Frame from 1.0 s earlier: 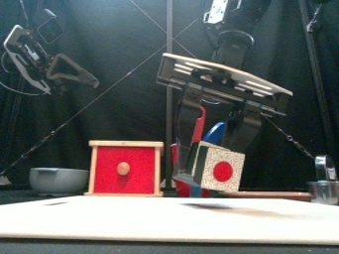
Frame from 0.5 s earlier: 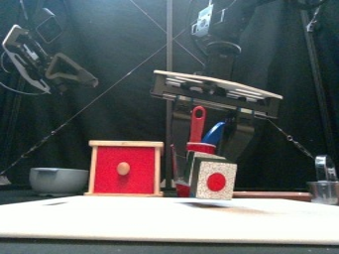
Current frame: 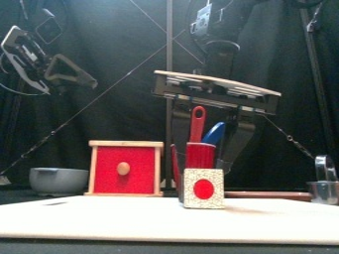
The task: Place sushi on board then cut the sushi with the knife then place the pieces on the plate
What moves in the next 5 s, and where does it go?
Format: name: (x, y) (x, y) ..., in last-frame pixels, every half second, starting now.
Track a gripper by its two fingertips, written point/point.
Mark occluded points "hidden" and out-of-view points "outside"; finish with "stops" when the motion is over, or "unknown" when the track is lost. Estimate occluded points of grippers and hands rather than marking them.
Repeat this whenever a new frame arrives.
robot's left gripper: (97, 81)/(96, 80) (96, 81)/(96, 81) (97, 82)/(97, 81) (98, 82)/(98, 82) (102, 81)/(102, 81) (102, 81)/(102, 81) (102, 82)/(102, 81) (100, 86)/(100, 85) (97, 90)/(97, 90) stops
robot's right gripper: (179, 160)/(221, 168) (195, 125)/(233, 137) (233, 109)/(258, 123) (237, 86)/(251, 100) (227, 75)/(235, 87) (203, 68)/(210, 82) (190, 71)/(196, 84) (182, 92)/(187, 101) (181, 109)/(184, 114) (183, 117)/(186, 121) (193, 128)/(194, 129)

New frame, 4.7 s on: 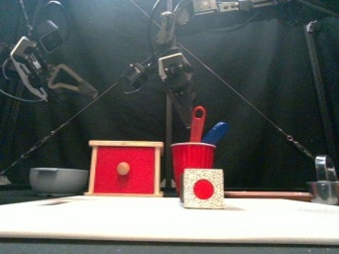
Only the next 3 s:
robot's right gripper: (186, 121)/(189, 124) (193, 131)/(194, 131) (193, 132)/(194, 131) (195, 132)/(196, 133) (197, 133)/(197, 133) (205, 138)/(204, 138) (201, 135)/(201, 135)

